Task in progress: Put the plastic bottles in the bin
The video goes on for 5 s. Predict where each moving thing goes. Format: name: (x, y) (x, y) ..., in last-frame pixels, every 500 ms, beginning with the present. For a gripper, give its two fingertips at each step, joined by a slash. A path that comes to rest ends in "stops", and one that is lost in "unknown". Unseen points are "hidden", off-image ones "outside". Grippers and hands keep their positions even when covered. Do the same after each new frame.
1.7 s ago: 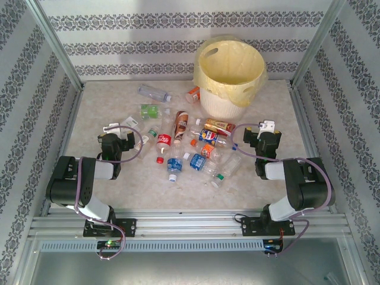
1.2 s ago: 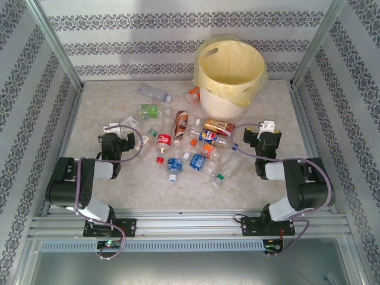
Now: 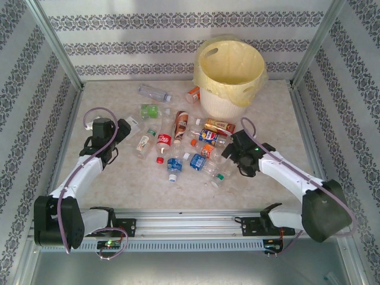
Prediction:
clear bottle with green neck band: (228, 169) (229, 168) (236, 173) (242, 162) (235, 105) (229, 60) (219, 57) (210, 62) hidden hidden hidden
robot's left gripper: (109, 139)/(124, 125) (111, 141)/(126, 128) (109, 140)/(124, 126) (105, 141)/(119, 125) (107, 143)/(120, 127) (112, 145)/(125, 130) (117, 148)/(131, 134) (120, 145)/(136, 135) (122, 144)/(139, 136) (129, 147)/(148, 143) (136, 148)/(151, 150)
robot's right gripper: (228, 154)/(245, 167) (230, 160)/(243, 171) (238, 162)/(247, 170) (244, 148)/(254, 154) (244, 92)/(254, 98) (236, 33)/(246, 39) (219, 40)/(229, 43) (206, 48)/(216, 52) (206, 44)/(218, 50) (216, 46)/(234, 50) (227, 79)/(246, 80)

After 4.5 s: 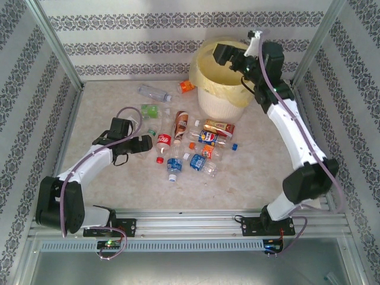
tea bottle with green band and pale label: (145, 142) (145, 136) (145, 129) (158, 117) (181, 104) (190, 103) (198, 102) (199, 96) (204, 76) (218, 46) (226, 56)
robot's left gripper: (129, 147)/(148, 144) (136, 148)/(151, 151) (136, 146)/(147, 148) (152, 122)/(162, 123) (186, 114)/(192, 116) (196, 112)/(199, 115) (197, 112)/(201, 115) (198, 107)/(203, 111) (178, 105)/(190, 107) (132, 113)/(151, 106) (103, 132)/(123, 120)
robot's right gripper: (217, 46)/(234, 50) (228, 79)/(246, 81) (233, 92)/(252, 94) (233, 97)/(251, 98) (205, 108)/(219, 105) (200, 89)/(213, 91) (198, 80)/(206, 83) (199, 77)/(205, 78) (204, 56)/(210, 57) (225, 17)/(231, 19) (228, 38)/(236, 41)

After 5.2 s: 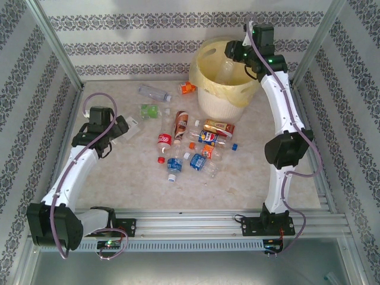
tea bottle with green band and pale label: (227, 66) (224, 77) (213, 83) (218, 85) stops
square clear bottle with white label: (127, 129) (127, 129) (127, 129) (128, 129) (135, 128) (141, 128) (143, 128) (143, 128) (147, 123) (156, 117) (180, 108)
robot's left gripper: (100, 134)/(121, 124) (94, 140)/(114, 131) (104, 137)/(122, 128) (111, 129)/(128, 122) (119, 131)/(135, 124) (126, 133)/(145, 131) (129, 127)/(148, 130) (133, 131)/(150, 135) (133, 133)/(147, 136) (139, 121)/(154, 124) (170, 111)/(184, 118)
robot's right gripper: (229, 48)/(237, 50) (225, 60)/(233, 62) (222, 53)/(237, 57) (225, 47)/(246, 50) (226, 75)/(247, 77) (234, 86)/(255, 89) (240, 88)/(261, 92) (242, 89)/(264, 93) (240, 90)/(262, 95) (224, 96)/(243, 98) (207, 100)/(223, 104)

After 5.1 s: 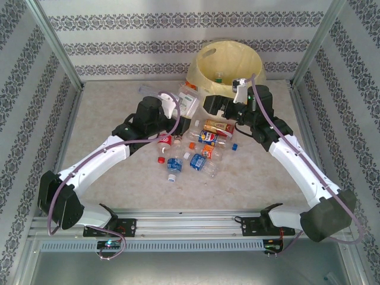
square clear bottle with white label: (185, 106) (202, 109) (208, 108) (212, 98) (226, 72) (238, 57) (237, 71) (236, 80) hidden hidden hidden
robot's left gripper: (175, 111)/(189, 119) (195, 114)/(208, 124) (196, 113)/(209, 123) (182, 109)/(202, 120) (150, 106)/(174, 109) (143, 111)/(167, 113) (141, 112)/(165, 114) (132, 115)/(156, 113) (124, 121)/(146, 114) (127, 126)/(146, 115) (136, 130)/(154, 119)
robot's right gripper: (205, 100)/(220, 104) (201, 102)/(213, 106) (204, 101)/(213, 104) (209, 93)/(219, 95) (225, 58)/(237, 59) (241, 47)/(254, 47) (236, 61)/(248, 60) (237, 59)/(253, 59) (234, 59)/(256, 58) (215, 105)/(236, 102) (194, 152)/(213, 144)

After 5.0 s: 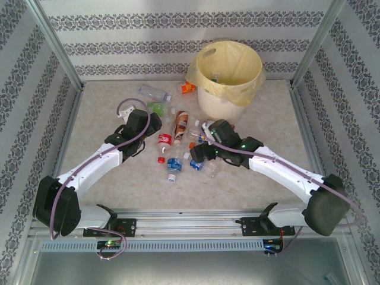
blue-label water bottle: (201, 164) (200, 165) (199, 166) (199, 160) (199, 145) (207, 105) (216, 59) (220, 56) hidden hidden hidden
robot's left gripper: (136, 130)/(154, 119) (135, 133)/(153, 122) (134, 133)/(152, 122) (133, 133)/(151, 122) (133, 134)/(151, 123) (135, 134)/(152, 123) (135, 135)/(153, 124) (138, 136)/(156, 126) (138, 138)/(157, 129) (140, 139)/(158, 130) (144, 141)/(163, 134)
robot's right gripper: (194, 152)/(213, 144) (193, 169)/(209, 159) (195, 174)/(210, 165) (197, 170)/(208, 164) (196, 150)/(207, 145) (198, 108)/(209, 106) (206, 63)/(218, 62) (214, 62)/(226, 57) (221, 74)/(233, 65) (216, 75)/(230, 62) (219, 66)/(240, 58)

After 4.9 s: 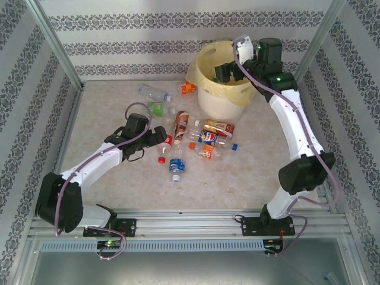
blue-label water bottle: (178, 163) (178, 163) (178, 163) (178, 163) (178, 163) (178, 163) (179, 163) (179, 163) (186, 148) (192, 133) (197, 123)
robot's left gripper: (144, 141)/(162, 135) (147, 142)/(166, 137) (154, 140)/(173, 137) (156, 141)/(174, 139) (159, 146)/(180, 146) (168, 159)/(188, 164) (171, 166)/(186, 169) (171, 167)/(184, 169) (183, 149)/(195, 152) (191, 128)/(200, 134) (199, 126)/(205, 134)
robot's right gripper: (218, 67)/(237, 57) (219, 85)/(240, 80) (226, 101)/(248, 99) (229, 103)/(252, 100) (230, 108)/(252, 107) (231, 112)/(253, 111) (228, 114)/(249, 114) (224, 112)/(246, 110) (214, 107)/(233, 106) (202, 107)/(216, 109) (192, 111)/(201, 112)

